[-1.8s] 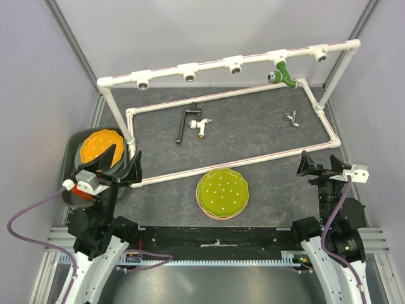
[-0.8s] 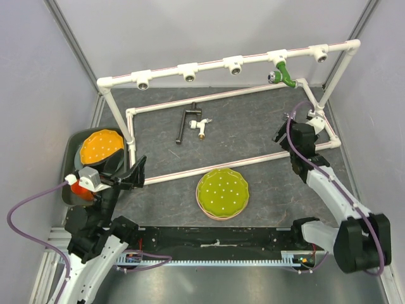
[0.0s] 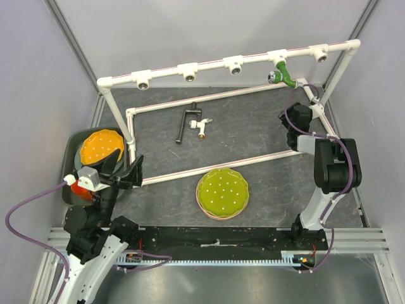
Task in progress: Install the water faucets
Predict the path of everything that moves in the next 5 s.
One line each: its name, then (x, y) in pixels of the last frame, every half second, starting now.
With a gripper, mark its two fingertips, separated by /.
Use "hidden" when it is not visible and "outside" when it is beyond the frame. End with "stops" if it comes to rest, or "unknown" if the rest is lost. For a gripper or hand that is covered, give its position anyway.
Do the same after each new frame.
chrome faucet: hidden hidden hidden hidden hidden (282, 134) (260, 139) (240, 149) (227, 157) (225, 159) (223, 158)
robot's left gripper: (122, 148)/(142, 154) (122, 148)/(142, 154) (122, 148)/(141, 154) (122, 148)/(141, 154) (122, 148)/(142, 154) (127, 148)/(146, 155) (169, 146)/(184, 148) (199, 146)/(212, 145) (214, 148)/(227, 146) (222, 152)/(231, 151) (226, 151)/(227, 151)
robot's right gripper: (283, 112)/(290, 119) (285, 106)/(292, 112) (284, 113)/(290, 118) (284, 114)/(289, 117) (286, 119)/(288, 121) (279, 131)/(282, 132) (259, 142)/(261, 142) (240, 153)/(242, 152) (226, 167)/(227, 164) stops

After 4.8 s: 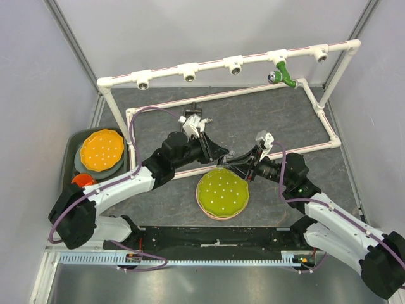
chrome faucet: (225, 159) (220, 156) (214, 153) (208, 150) (203, 153) (202, 159) (200, 160) (196, 163) (196, 166) (196, 168) (200, 163)
robot's left gripper: (227, 151)/(228, 151) (217, 148)/(219, 148) (213, 144)/(214, 144) (205, 140)/(207, 140) (200, 145)/(202, 145) (201, 148)/(203, 148) (197, 148)/(199, 148) (197, 153)/(198, 153) (198, 156)/(199, 156) (200, 159)/(201, 158) (194, 154)/(200, 155)
robot's right gripper: (224, 166)/(226, 164) (224, 166)/(225, 163) (224, 163)/(226, 158) (226, 164)/(237, 149) (210, 180)/(221, 156) (198, 171)/(211, 153) (199, 166)/(211, 151) (200, 167)/(212, 152) (197, 165)/(208, 152) (197, 159)/(199, 156) (201, 157)/(204, 153)

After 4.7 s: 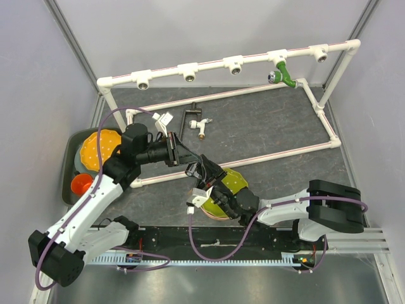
chrome faucet: (196, 168) (204, 160) (217, 137) (213, 124) (212, 110) (201, 102) (198, 96) (196, 91) (201, 92) (202, 94) (202, 97)
robot's left gripper: (199, 159)/(201, 158) (180, 135)/(192, 139) (141, 90)/(165, 96) (152, 63)/(174, 79) (162, 70)/(176, 85) (160, 67)/(169, 75) (162, 69)/(168, 74) (163, 67)/(175, 79) (122, 55)/(147, 58) (103, 115)/(122, 108) (105, 114)/(122, 107)
robot's right gripper: (197, 159)/(199, 156) (206, 157)/(210, 153) (214, 142)/(219, 139) (206, 132)/(210, 129) (205, 119)/(210, 117) (194, 110)/(199, 109) (187, 99)/(192, 98) (187, 99)/(192, 98) (192, 100)/(197, 99) (194, 102)/(199, 101) (194, 106)/(199, 104)

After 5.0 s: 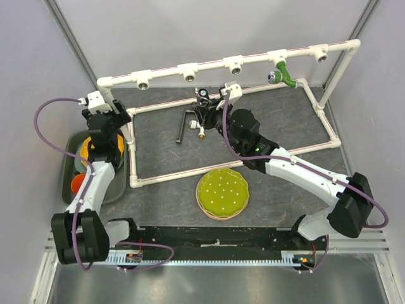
chrome faucet: (202, 98) (200, 86) (201, 95) (216, 94) (212, 97) (210, 95) (213, 91) (212, 91) stops
white pipe frame: (228, 113) (228, 113) (237, 117) (241, 119) stops
green faucet: (283, 75) (283, 75) (295, 77) (301, 79) stops
robot's left gripper: (105, 111)/(122, 105) (113, 103)/(117, 102) (120, 111)/(125, 110) (126, 115)/(130, 114) stops
robot's right gripper: (194, 106)/(199, 104) (192, 96)/(197, 94) (197, 106)/(202, 105) (211, 105)/(216, 104) (209, 111)/(214, 109) (207, 107)/(212, 105) (208, 101)/(213, 99) (206, 103)/(211, 101) (206, 102)/(211, 101) (204, 103)/(209, 101) (207, 102)/(212, 100)

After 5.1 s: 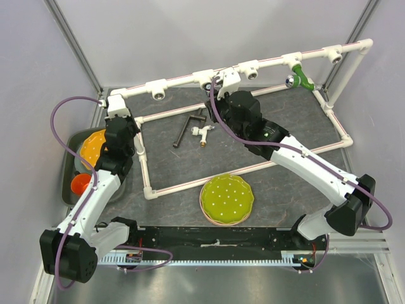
robot's right gripper: (208, 102)/(213, 100) (208, 102)/(213, 100) (206, 102)/(211, 101) (205, 101)/(208, 102) (205, 101)/(207, 102) (203, 99)/(204, 101) (208, 96)/(209, 103) (219, 85)/(224, 93) (212, 87)/(221, 91) (213, 89)/(217, 90) (213, 89)/(215, 92)

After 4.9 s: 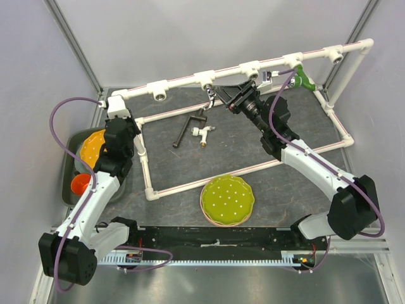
robot's right gripper: (212, 88)/(214, 91) (216, 86)/(218, 94) (220, 87)/(236, 89) (206, 128)/(223, 106) (210, 119)/(218, 101) (210, 108)/(214, 93) (210, 100)/(212, 94) (208, 97)/(210, 93) (209, 95)/(213, 91) (211, 93)/(217, 89) (211, 92)/(217, 90)

